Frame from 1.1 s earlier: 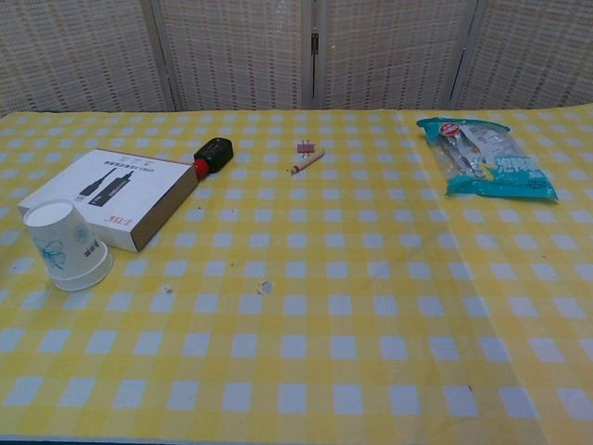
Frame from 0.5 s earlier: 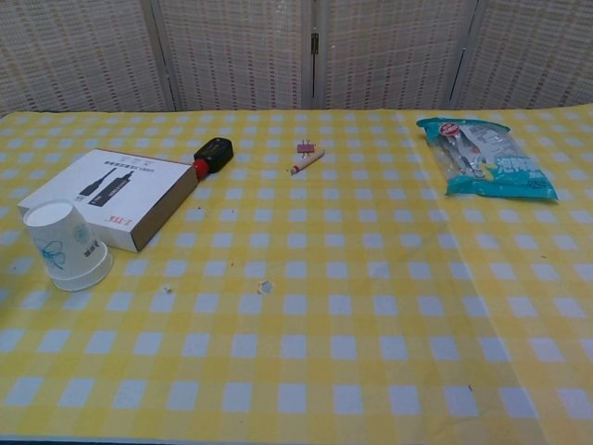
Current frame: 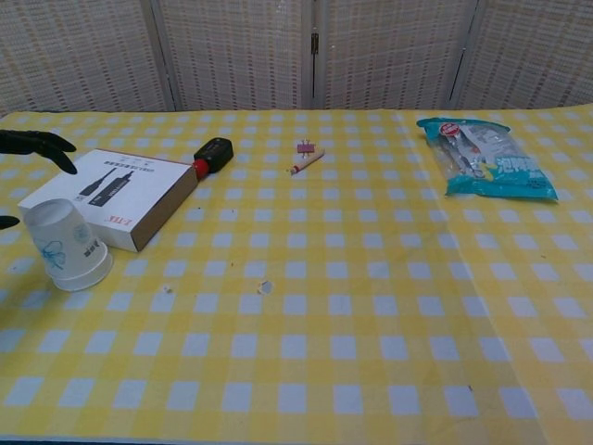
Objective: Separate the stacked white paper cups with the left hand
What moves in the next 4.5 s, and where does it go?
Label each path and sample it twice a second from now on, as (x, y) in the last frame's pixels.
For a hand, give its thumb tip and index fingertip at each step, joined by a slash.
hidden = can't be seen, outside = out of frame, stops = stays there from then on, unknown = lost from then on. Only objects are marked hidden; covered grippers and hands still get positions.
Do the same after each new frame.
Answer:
white paper cup with blue flower print: (65, 241) (65, 241) (65, 241) (65, 241) (64, 239) (60, 230) (31, 179) (1, 201) (7, 241) (10, 249)
left robot hand: (19, 221)/(75, 172) (36, 231)/(90, 187) (38, 233)/(86, 196) (38, 234)/(81, 200) (38, 231)/(77, 202) (33, 222)/(72, 194) (0, 163)/(34, 137) outside (0, 234)/(15, 204) (0, 238)/(26, 171)

